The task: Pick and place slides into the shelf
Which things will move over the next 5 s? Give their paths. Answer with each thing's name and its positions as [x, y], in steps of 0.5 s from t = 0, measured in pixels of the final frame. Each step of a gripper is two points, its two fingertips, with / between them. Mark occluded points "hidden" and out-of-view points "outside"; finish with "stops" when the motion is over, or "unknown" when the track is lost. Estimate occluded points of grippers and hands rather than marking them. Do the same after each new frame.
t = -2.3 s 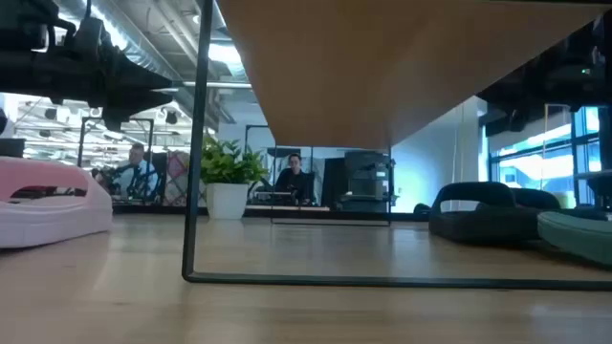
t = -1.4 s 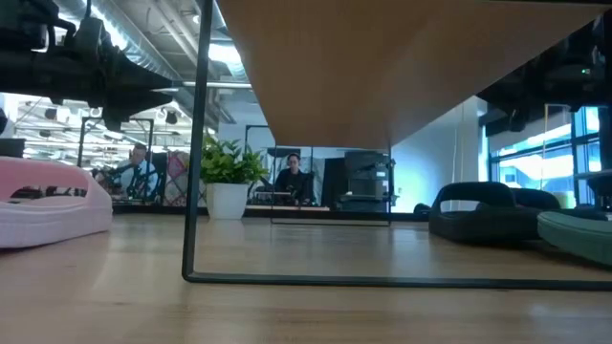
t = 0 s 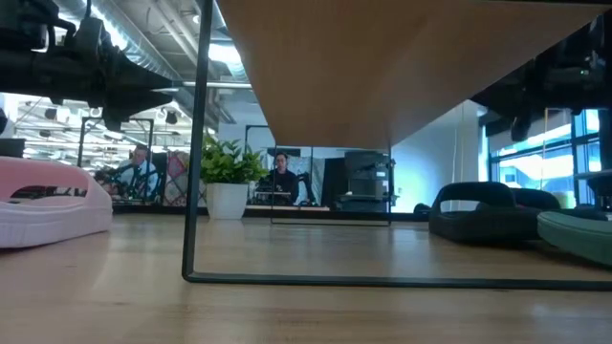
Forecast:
black slide sandal: [518, 212] [518, 212] [518, 212] [518, 212] [518, 212] [518, 212] [518, 212] [518, 208] [527, 180] [505, 115] hidden
robot's right gripper: [471, 87]/[469, 97] [480, 53]/[475, 67] [484, 35]/[479, 65] [473, 51]/[477, 61] [526, 139]/[518, 140] [521, 176]/[510, 174] [507, 195]/[498, 188] [502, 204]/[496, 194] [506, 193]/[505, 193] [504, 104]/[504, 104] outside

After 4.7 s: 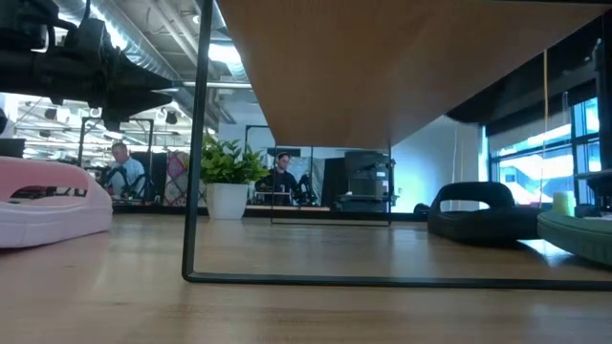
black slide sandal: [488, 78] hidden hidden hidden hidden [322, 104] [323, 112] stops
robot's right gripper: [472, 58]/[472, 58] outside [327, 30]/[326, 29] [320, 43]/[319, 42] [320, 68]/[319, 67] [317, 91]/[316, 90] [325, 99]/[321, 96] [327, 102]/[322, 98] [333, 109]/[319, 98] [356, 71]/[343, 59] [426, 49]/[416, 57]

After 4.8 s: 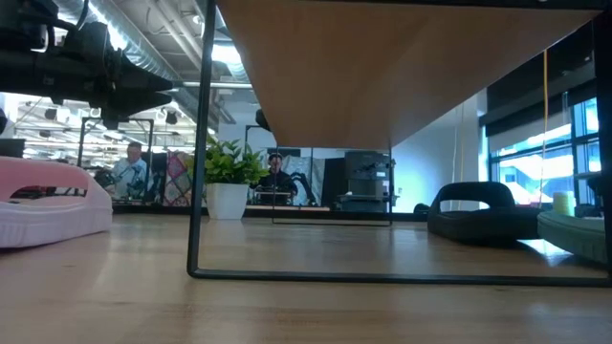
black slide sandal: [491, 216] [491, 216] [490, 216] [485, 217] [483, 217] [483, 217] [486, 217] [488, 216] [509, 200] [531, 140] hidden
green slide sandal: [598, 236] [598, 236] [598, 236] [598, 236] [598, 236] [598, 236] [598, 236] [598, 236] [603, 235] [608, 235] [610, 235]
robot's right gripper: [381, 38]/[373, 40] [470, 108]/[456, 114] [478, 175]/[468, 173] [502, 189]/[490, 189] [507, 175]/[490, 177] [494, 183]/[485, 178] [499, 217]/[489, 200] [499, 222]/[487, 203] [494, 213]/[493, 210] [507, 160]/[507, 159] [456, 29]/[456, 29]

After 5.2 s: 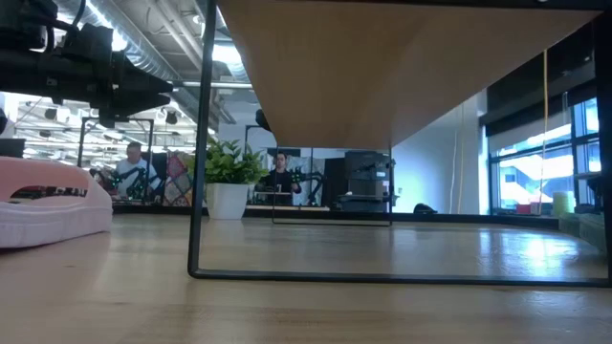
black slide sandal: hidden hidden hidden hidden [339, 84] [340, 88] [340, 89] [341, 89] [342, 85] [341, 91] [341, 96]
robot's right gripper: outside [347, 5]/[347, 4] [319, 45]/[317, 43] [312, 65]/[311, 63] [307, 86]/[305, 85] [306, 89]/[303, 86] [306, 90]/[302, 86] [312, 100]/[299, 85] [317, 87]/[304, 73] [321, 93]/[308, 80] [328, 98]/[315, 87]

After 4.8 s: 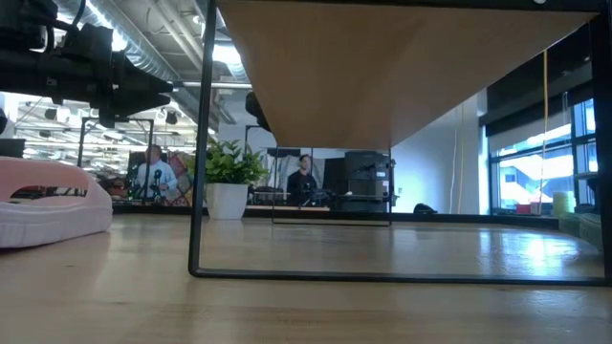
black slide sandal: [327, 114] [333, 116] [335, 117] [336, 117] stops
black slide sandal: [339, 95] [344, 100] [347, 101] [349, 101] stops
green slide sandal: [602, 226] [602, 226] [602, 226] [602, 226] [602, 226] [602, 226] [602, 226] [602, 226] [602, 226] [595, 226] [579, 224]
robot's right gripper: [327, 97]/[313, 85] [330, 103]/[318, 93] [335, 91]/[324, 81] [347, 96]/[334, 87] [353, 84]/[341, 76] [393, 59]/[387, 59] [545, 52]/[515, 64] outside outside outside outside

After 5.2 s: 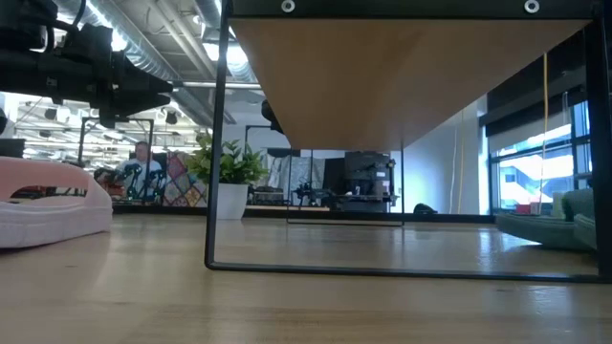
green slide sandal: [574, 224] [568, 223] [562, 223] [556, 214] [543, 192] [524, 187] [507, 192] [489, 203] [471, 213] [468, 213] [466, 212]
green slide sandal: [607, 235] [605, 235] [603, 235] [591, 235] [584, 235] stops
robot's right gripper: outside outside outside outside [555, 168]/[553, 166] [520, 166]/[518, 164] [495, 172]/[493, 170] [484, 195]/[482, 194] [471, 202]/[469, 200] [473, 205]/[461, 195] [472, 201]/[457, 187]

